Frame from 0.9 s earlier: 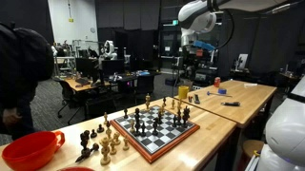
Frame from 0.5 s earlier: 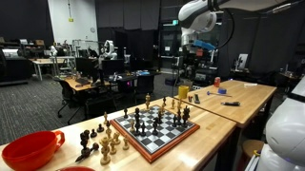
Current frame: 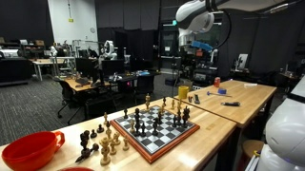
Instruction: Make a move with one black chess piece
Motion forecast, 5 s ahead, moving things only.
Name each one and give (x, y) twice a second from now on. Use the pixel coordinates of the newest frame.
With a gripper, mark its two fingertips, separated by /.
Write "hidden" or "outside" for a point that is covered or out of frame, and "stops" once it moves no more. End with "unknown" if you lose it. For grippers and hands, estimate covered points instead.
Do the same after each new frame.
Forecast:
gripper: (191, 78)/(182, 79) (179, 83)/(172, 85) (173, 88)/(166, 91) (173, 88)/(166, 91) (171, 89)/(165, 93) (164, 99)/(159, 106) (161, 108)/(156, 116) (161, 109)/(156, 117) (160, 113)/(156, 121) (158, 116)/(154, 124) (156, 121)/(154, 125)

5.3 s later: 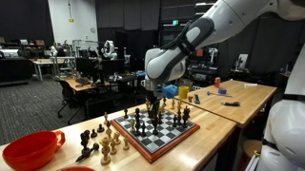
black chess bishop: (155, 127) (155, 126) (157, 125) (159, 125) (160, 130) (161, 133) (160, 135) stops
gripper: (155, 122)/(154, 124) (154, 121)/(153, 122) (155, 119)/(154, 120) (158, 120)/(158, 121) (159, 125)/(159, 127) (159, 128)/(159, 129) (159, 128)/(159, 130) (157, 130)/(157, 131) (156, 129)/(157, 132) (156, 125)/(157, 133) (155, 116)/(156, 124)

